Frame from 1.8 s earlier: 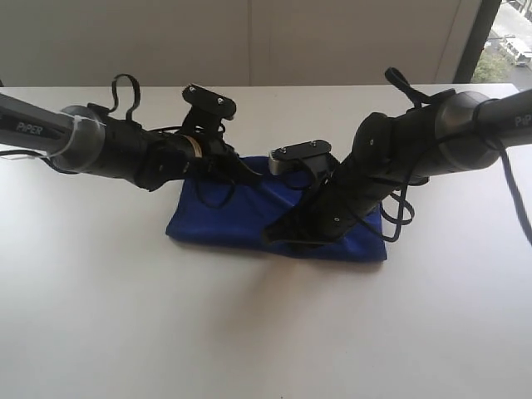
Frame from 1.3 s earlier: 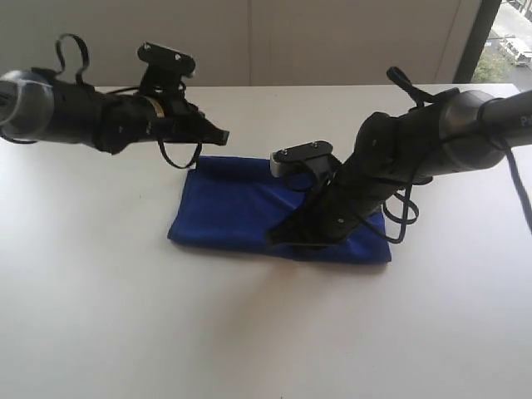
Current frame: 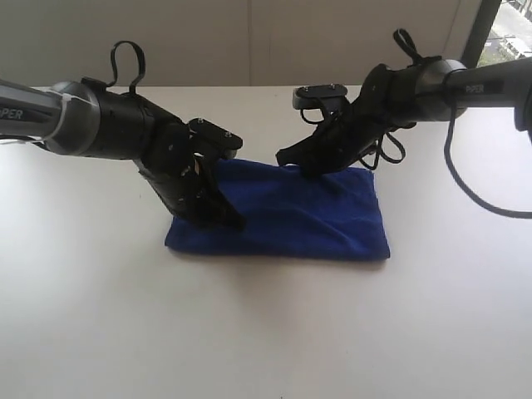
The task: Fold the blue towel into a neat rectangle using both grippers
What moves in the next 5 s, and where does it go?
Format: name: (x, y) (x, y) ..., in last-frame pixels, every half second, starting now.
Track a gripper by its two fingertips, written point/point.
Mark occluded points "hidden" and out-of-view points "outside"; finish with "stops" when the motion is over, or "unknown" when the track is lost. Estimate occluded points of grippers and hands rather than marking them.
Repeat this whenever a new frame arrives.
robot's left gripper: (208, 222)/(211, 223) (216, 179)/(218, 181) (216, 161)/(218, 162) (200, 175)/(203, 176) (192, 179)/(195, 180) (209, 173)/(211, 174) (205, 215)/(207, 216) (202, 199)/(205, 200) (208, 169)/(210, 170) (193, 182)/(195, 183) (184, 156)/(187, 157)
robot's right gripper: (305, 175)/(305, 175) (310, 157)/(310, 157) (322, 173)/(322, 173) (328, 182)/(328, 182) (334, 174)/(334, 174) (302, 170)/(303, 170) (296, 176)/(296, 176) (298, 151)/(298, 151) (299, 153)/(300, 153) (302, 172)/(302, 172) (306, 162)/(306, 162)

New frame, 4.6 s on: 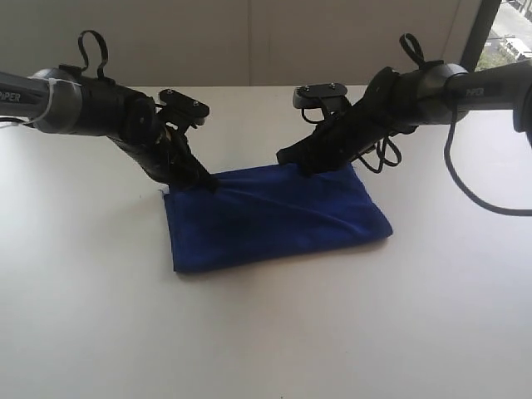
blue towel: (274, 215) (277, 214) (277, 214) (277, 214) (277, 211) (276, 209) (276, 206) (276, 206) (275, 207) (274, 209) (259, 219)
robot's left gripper: (189, 181)/(191, 182) (182, 149)/(184, 150) (193, 180)/(196, 181) (200, 210)/(202, 211) (209, 203)/(211, 204) (208, 192)/(210, 193) (212, 187)/(214, 188) (217, 238)/(219, 239) (208, 245)/(211, 246) (220, 223)/(222, 224) (203, 239)/(205, 241)
robot's right gripper: (303, 172)/(303, 172) (306, 152)/(306, 152) (311, 169)/(311, 169) (333, 186)/(333, 186) (340, 197)/(340, 197) (346, 198)/(346, 198) (337, 163)/(337, 163) (313, 179)/(314, 179) stops

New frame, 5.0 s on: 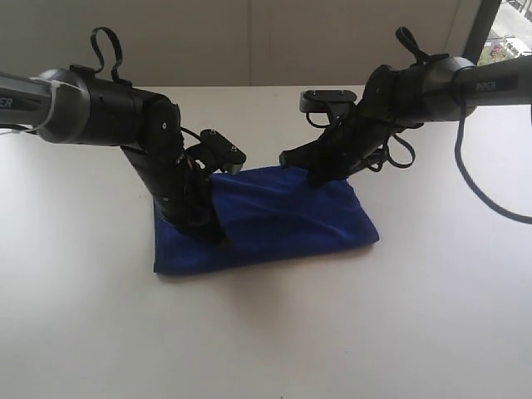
blue towel: (259, 219) (257, 219) (256, 219) (266, 209) (269, 207) (269, 208) (269, 209) (271, 209) (274, 211) stops
robot's left gripper: (203, 239)/(205, 241) (208, 203)/(210, 205) (185, 194)/(188, 195) (201, 184)/(203, 185) (194, 162)/(196, 163) (193, 191)/(196, 191) (187, 204)/(189, 206) (191, 185)/(193, 186) (192, 218)/(193, 220) (193, 199)/(195, 201) (195, 196)/(198, 197)
robot's right gripper: (311, 181)/(311, 181) (310, 162)/(310, 162) (290, 191)/(290, 191) (306, 190)/(306, 190) (305, 172)/(305, 172) (274, 174)/(274, 174) (272, 173)/(272, 173) (271, 173)/(271, 173) (271, 172)/(271, 172) (270, 157)/(270, 157) (331, 166)/(331, 166)

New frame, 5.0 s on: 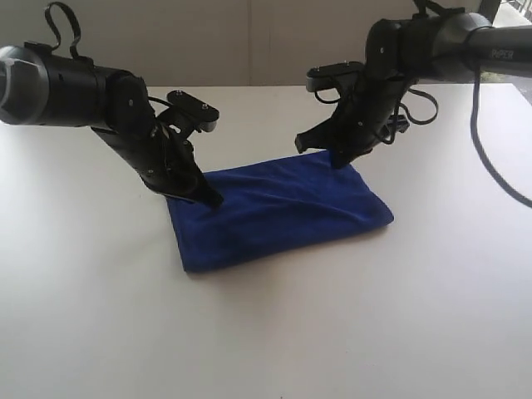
blue towel: (275, 212) (278, 209) (281, 206) stops
robot's left gripper: (195, 196)/(198, 197) (204, 204)/(206, 205) (212, 188)/(214, 189) (212, 184)/(214, 185) (191, 151)/(194, 152) (94, 124)/(97, 124) (17, 125)/(21, 125) outside outside stops
robot's right gripper: (331, 166)/(331, 166) (340, 198)/(340, 198) (347, 207)/(348, 207) (347, 201)/(347, 201) (356, 133)/(356, 133) (456, 137)/(456, 137) outside outside outside outside outside

